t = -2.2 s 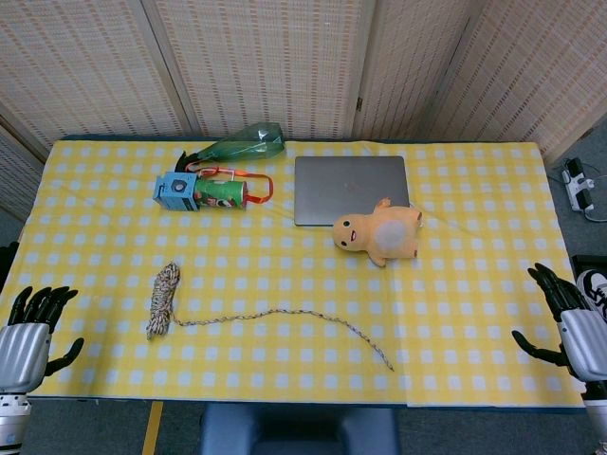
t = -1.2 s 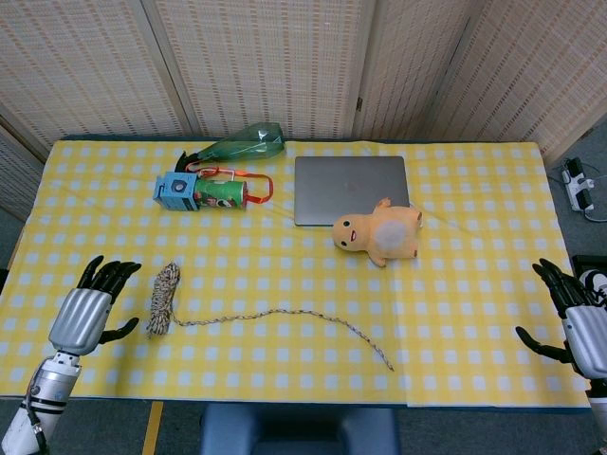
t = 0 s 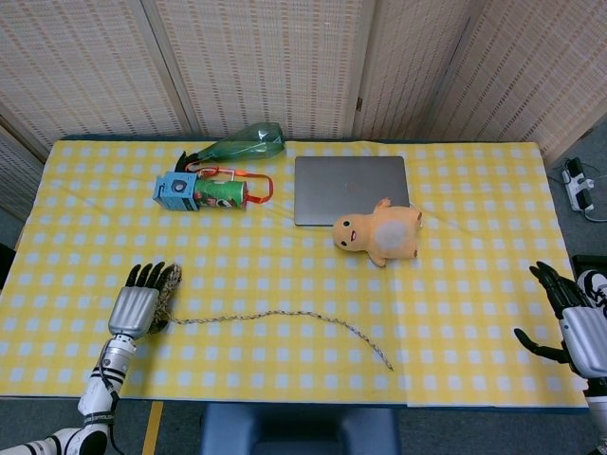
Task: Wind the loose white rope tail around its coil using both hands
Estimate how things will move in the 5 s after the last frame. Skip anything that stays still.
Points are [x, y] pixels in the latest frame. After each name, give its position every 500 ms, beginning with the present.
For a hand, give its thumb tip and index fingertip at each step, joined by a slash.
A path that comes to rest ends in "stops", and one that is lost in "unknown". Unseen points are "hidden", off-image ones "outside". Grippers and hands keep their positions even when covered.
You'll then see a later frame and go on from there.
white speckled rope coil: [168, 303] [160, 295] [168, 296] [173, 294] [187, 295] [197, 302] [198, 307] stops
left robot hand: [167, 320]/[174, 266] [150, 313]/[151, 266] [154, 305]/[155, 286] [160, 302]/[161, 286] [176, 304]/[178, 286] [185, 311]/[188, 293] [186, 316]/[188, 298] [185, 317]/[186, 300] stops
right robot hand: [515, 330]/[530, 267] [516, 331]/[531, 268] [516, 330]/[530, 268] [498, 329]/[506, 267] [432, 332]/[426, 283] [379, 338]/[371, 310] [359, 347]/[349, 312] [356, 345]/[346, 301] [359, 336]/[351, 304] [360, 334]/[357, 316] [361, 333]/[361, 324]

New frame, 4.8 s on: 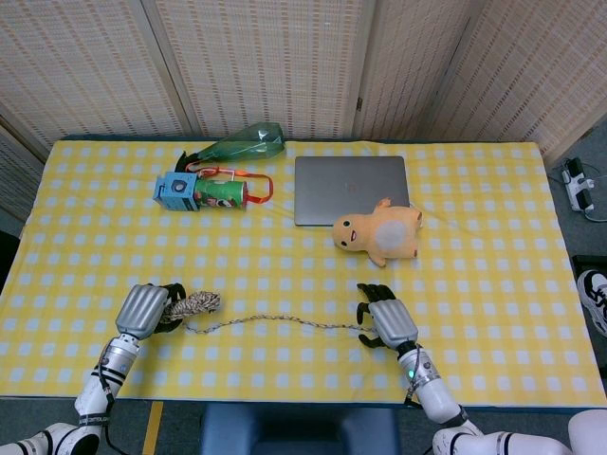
white speckled rope coil: [194, 307] [194, 306] [194, 305] [208, 294] [267, 302] [288, 304] [295, 296] [258, 264] [222, 236] [205, 222] [216, 228]
left robot hand: [182, 317]/[183, 300] [182, 317]/[183, 300] [182, 316]/[183, 299] [197, 303]/[199, 285] [252, 313]/[255, 293] [279, 317]/[283, 294] [286, 310]/[289, 285] [252, 279]/[250, 254] [214, 256]/[213, 227] [197, 241]/[197, 212] [209, 245]/[208, 219]
right robot hand: [360, 336]/[360, 323] [362, 330]/[361, 325] [363, 326]/[362, 322] [353, 320]/[351, 317] [303, 276]/[301, 271] [287, 256]/[284, 251] [312, 233]/[310, 228] [359, 241]/[357, 236] [365, 274]/[362, 270] [349, 312]/[345, 308] [300, 322]/[295, 318]

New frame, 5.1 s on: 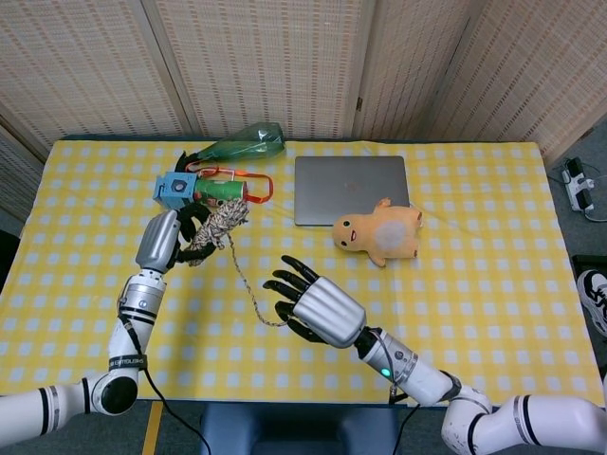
white speckled rope coil: [219, 230] [239, 257] [255, 273] [259, 272] [235, 249] [212, 225] [205, 214] [202, 216] [223, 239] [241, 255] [257, 268]
left robot hand: [212, 246]/[211, 221] [236, 265]/[235, 242] [246, 287]/[248, 261] [248, 292]/[250, 264] [226, 270]/[226, 238] [210, 241]/[206, 212] [204, 228]/[198, 202] [199, 229]/[192, 206] [219, 252]/[215, 229] [237, 268]/[234, 244] [254, 282]/[252, 257]
right robot hand: [289, 322]/[284, 318] [268, 285]/[264, 281] [283, 244]/[279, 239] [300, 231]/[297, 227] [325, 249]/[322, 244] [333, 279]/[330, 275] [320, 304]/[316, 300] [303, 310]/[298, 306] [275, 282]/[270, 277] [268, 265]/[263, 260] [266, 255]/[260, 248]

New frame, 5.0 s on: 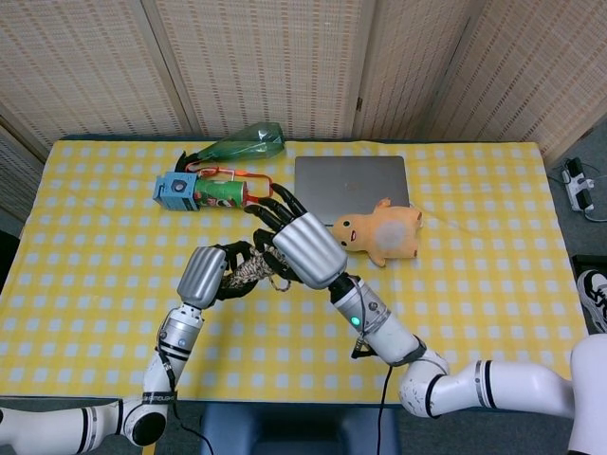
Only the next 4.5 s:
white speckled rope coil: [257, 268] [268, 270] [269, 267] [270, 266] [273, 270] [268, 262] [262, 255] [250, 246] [234, 234] [222, 231]
left robot hand: [254, 282]/[252, 257] [263, 285]/[263, 258] [262, 282]/[262, 257] [262, 282]/[260, 256] [264, 288]/[263, 257] [261, 280]/[260, 251] [256, 273]/[253, 243] [244, 264]/[241, 235] [229, 253]/[224, 227] [215, 250]/[211, 223]
right robot hand: [266, 255]/[260, 248] [283, 237]/[279, 232] [292, 231]/[289, 227] [300, 226]/[297, 221] [297, 247]/[293, 238] [294, 267]/[286, 248] [291, 272]/[285, 263] [310, 276]/[303, 258] [356, 276]/[341, 224] [447, 297]/[451, 240]

